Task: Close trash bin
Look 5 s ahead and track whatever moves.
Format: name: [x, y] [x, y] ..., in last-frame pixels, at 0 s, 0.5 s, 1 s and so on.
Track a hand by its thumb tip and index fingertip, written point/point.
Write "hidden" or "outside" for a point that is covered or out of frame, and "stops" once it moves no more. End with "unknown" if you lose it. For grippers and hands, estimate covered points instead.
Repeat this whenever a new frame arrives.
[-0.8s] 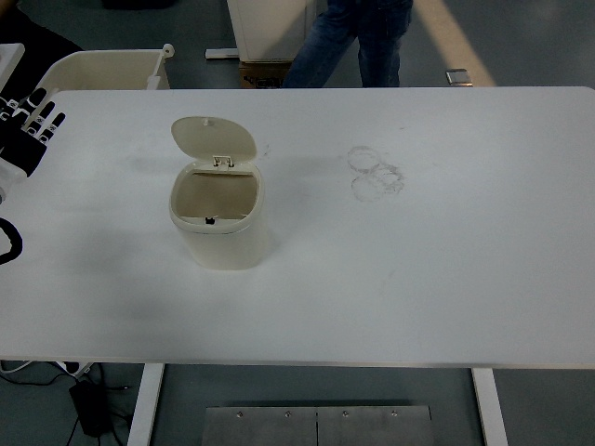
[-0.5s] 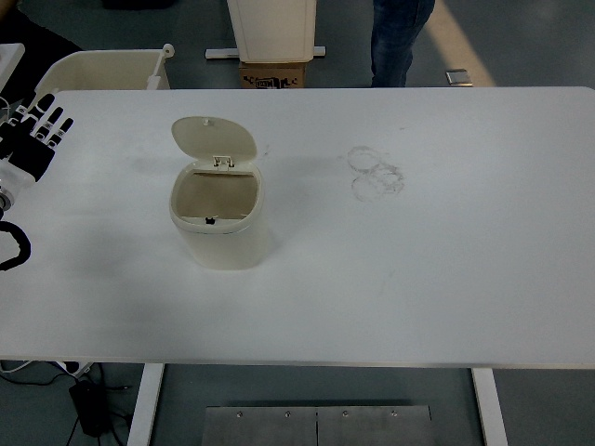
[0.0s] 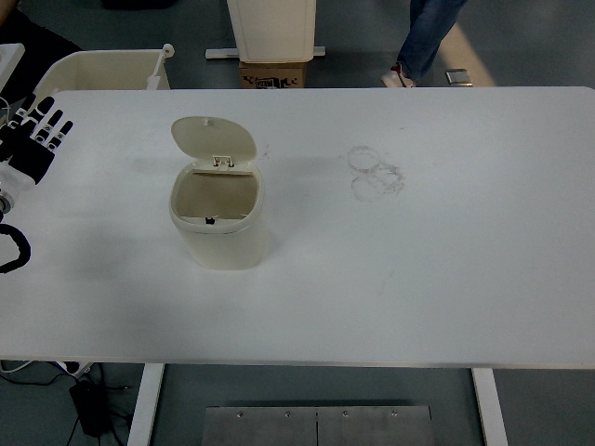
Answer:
cream trash bin lid: [214, 140] [214, 140] [214, 140] [214, 140] [214, 140] [214, 140] [214, 140] [214, 142] [214, 155] [215, 178] [215, 189]
black and white robot hand: [51, 98]/[33, 95] [51, 103]/[33, 100] [51, 111]/[32, 108] [51, 77]/[30, 73] [123, 15]/[102, 3] [180, 72]/[177, 28] [227, 125]/[242, 56] [227, 167]/[260, 96] [219, 199]/[259, 128] [217, 232]/[259, 163] [207, 246]/[248, 178]

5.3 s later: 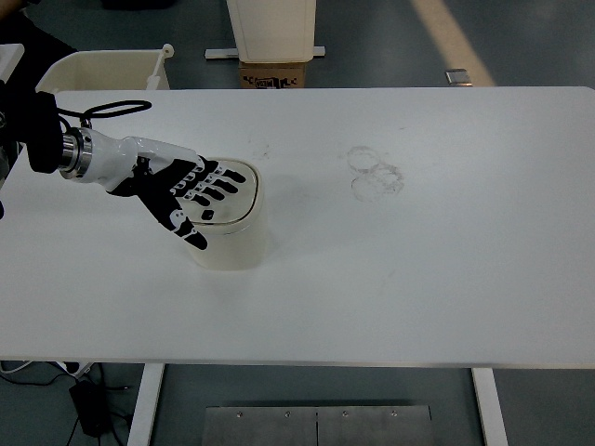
black and white robot hand: [205, 247]/[244, 180] [201, 247]/[239, 180] [202, 249]/[241, 182] [203, 249]/[241, 182] [201, 248]/[238, 182] [199, 241]/[236, 174] [201, 175]/[232, 104] outside outside [18, 12]/[1, 7] [26, 47]/[7, 41]

